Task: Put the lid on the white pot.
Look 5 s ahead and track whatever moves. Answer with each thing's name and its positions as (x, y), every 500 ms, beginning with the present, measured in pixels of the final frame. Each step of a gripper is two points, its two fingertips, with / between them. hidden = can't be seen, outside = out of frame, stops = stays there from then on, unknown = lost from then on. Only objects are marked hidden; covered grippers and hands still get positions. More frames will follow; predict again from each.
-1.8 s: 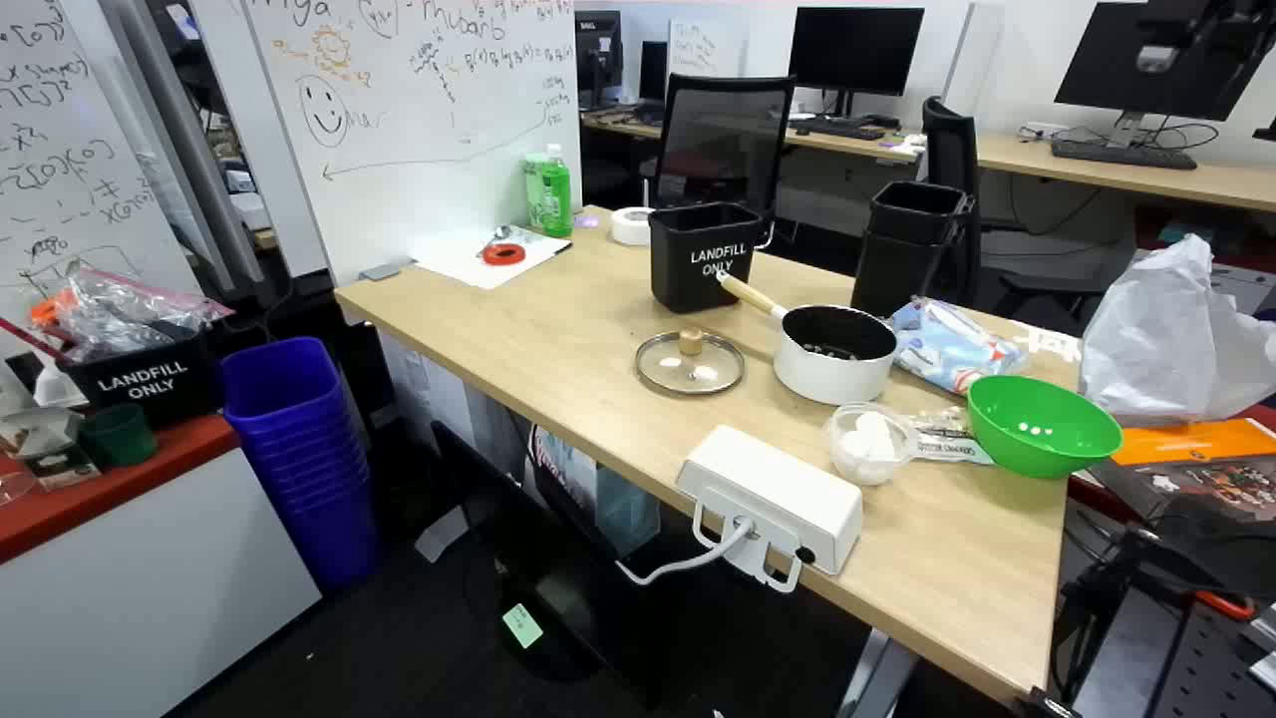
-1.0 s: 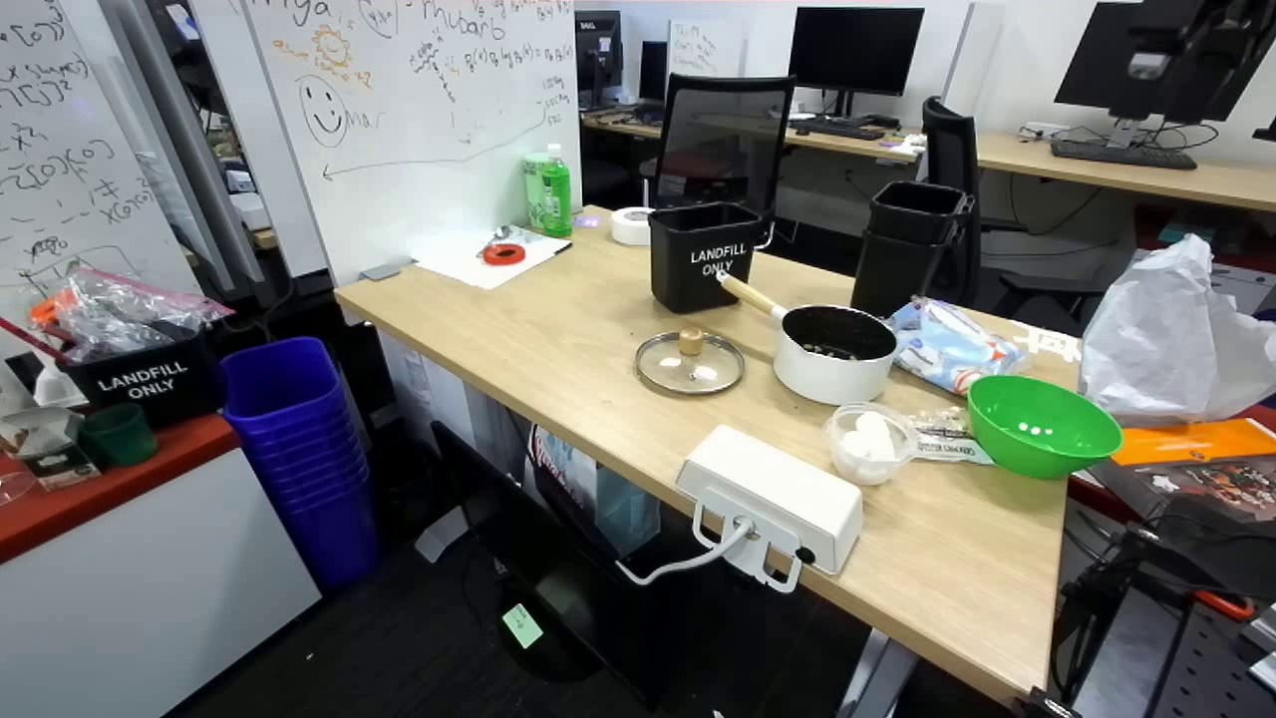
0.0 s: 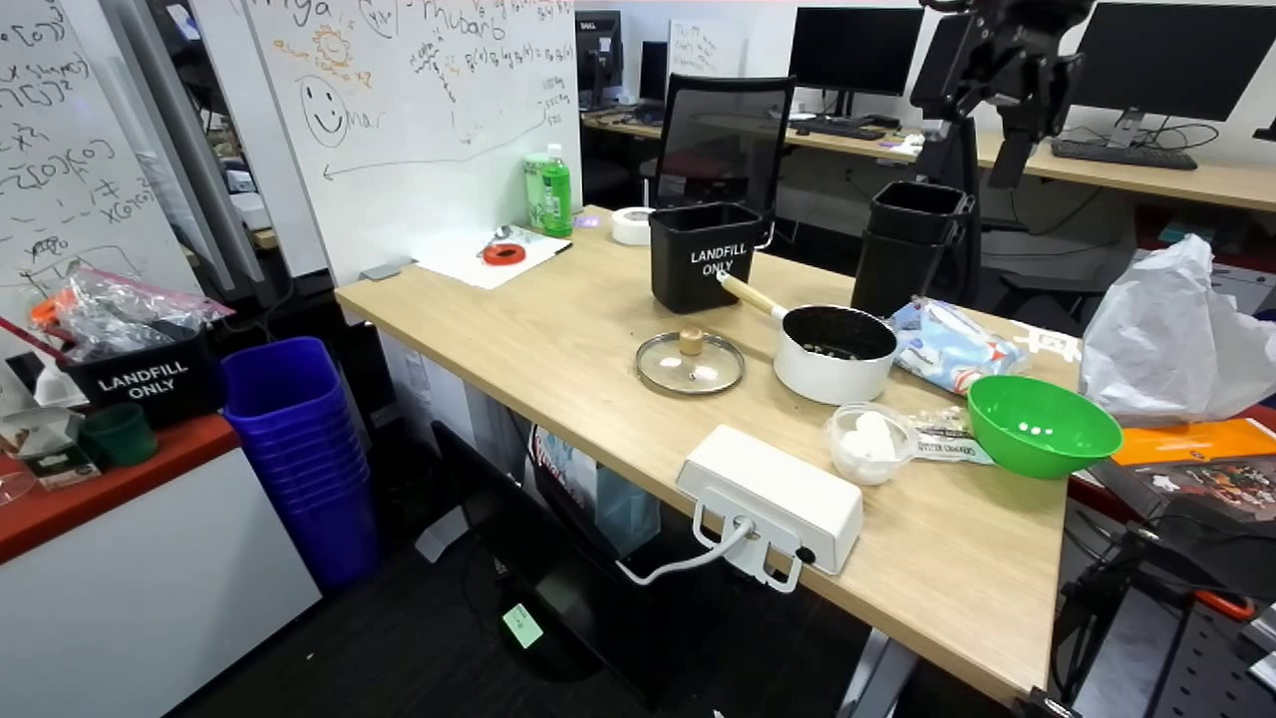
gripper: (995, 186)/(932, 175) (996, 185)/(932, 174) (921, 211)/(827, 202) (798, 255)/(720, 236) (766, 274)/(702, 251) (765, 274)/(702, 250) (726, 312)/(678, 281) (708, 335)/(671, 300) (706, 346)/(672, 312) (710, 353)/(677, 325) (700, 352)/(685, 339)

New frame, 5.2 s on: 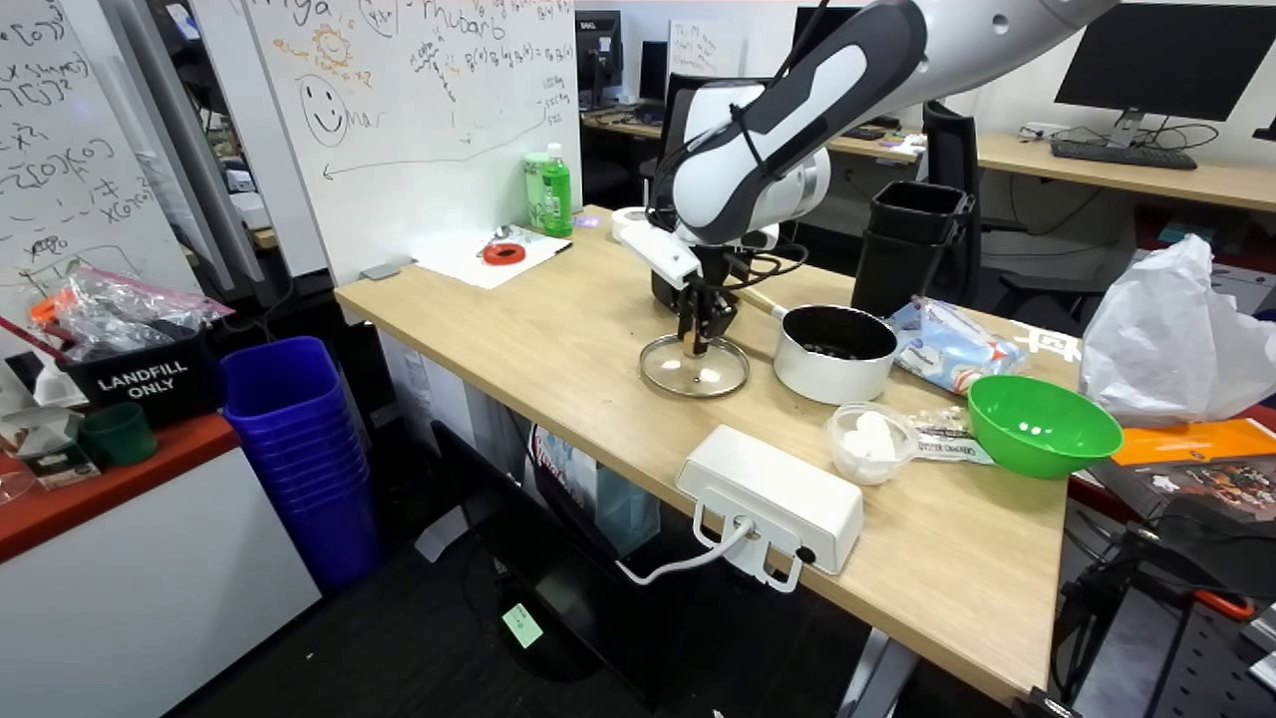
glass lid with wooden knob: (694, 363) (690, 352) (686, 303) (746, 291) (789, 288) (807, 299) (825, 311) (829, 315) (834, 319) stops
gripper: (699, 352)/(685, 339) (694, 342)/(679, 329) (692, 293)/(677, 280) (747, 266)/(733, 252) (802, 277)/(792, 263) (818, 291)/(813, 277) (826, 298)/(822, 284) (831, 305)/(827, 291) stops

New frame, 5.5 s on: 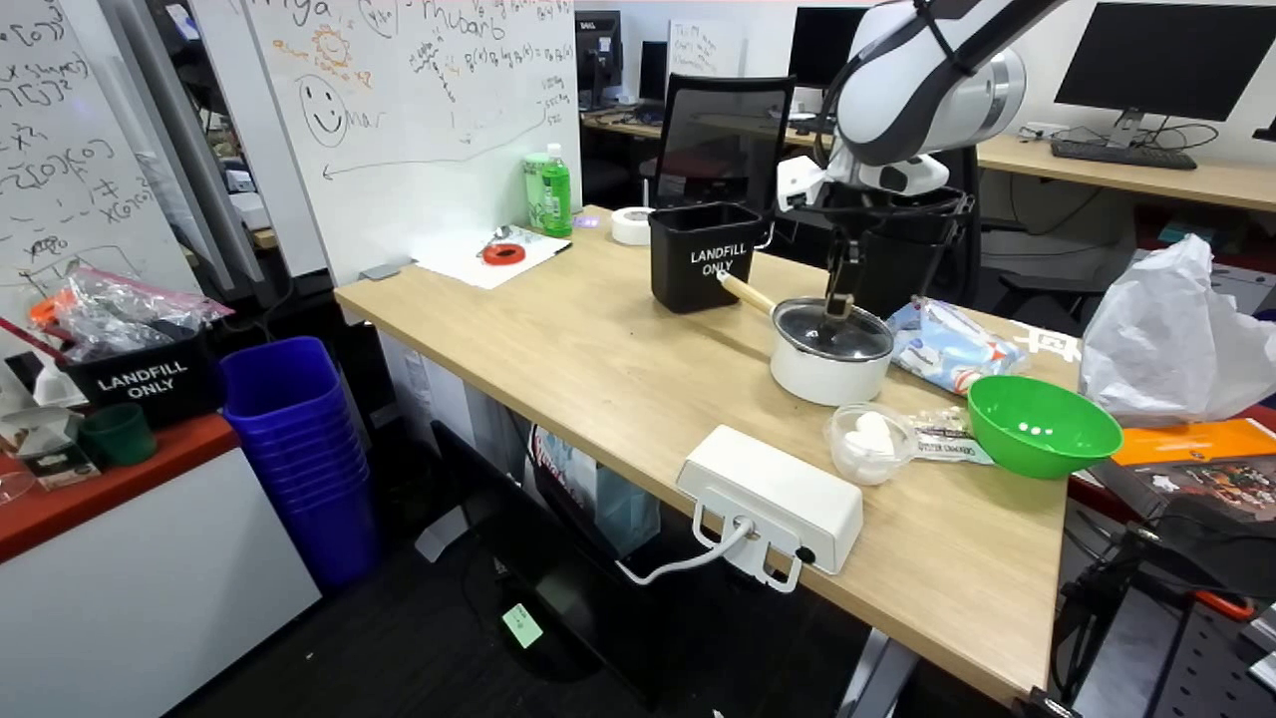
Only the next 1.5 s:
gripper: (835, 312)/(833, 299) (837, 316)/(833, 302) (838, 331)/(831, 305) (832, 294)/(820, 261)

